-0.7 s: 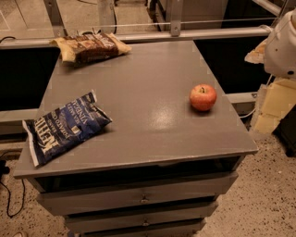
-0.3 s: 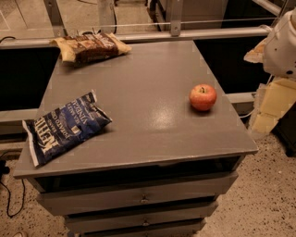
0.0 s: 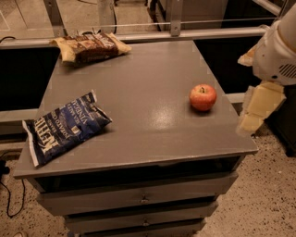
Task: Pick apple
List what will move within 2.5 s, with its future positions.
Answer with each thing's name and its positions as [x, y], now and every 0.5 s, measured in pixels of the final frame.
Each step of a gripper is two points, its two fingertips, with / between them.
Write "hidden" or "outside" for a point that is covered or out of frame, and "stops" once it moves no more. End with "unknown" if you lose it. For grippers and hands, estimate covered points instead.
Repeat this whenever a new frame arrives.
red apple: [203, 97] [203, 97] [203, 97] [203, 97] [206, 93] [208, 83]
robot gripper: [243, 133]/[239, 62] [221, 128]/[227, 70] [209, 121]/[222, 72] [202, 112]/[218, 76] [201, 103]/[208, 86] [204, 93]/[209, 78]

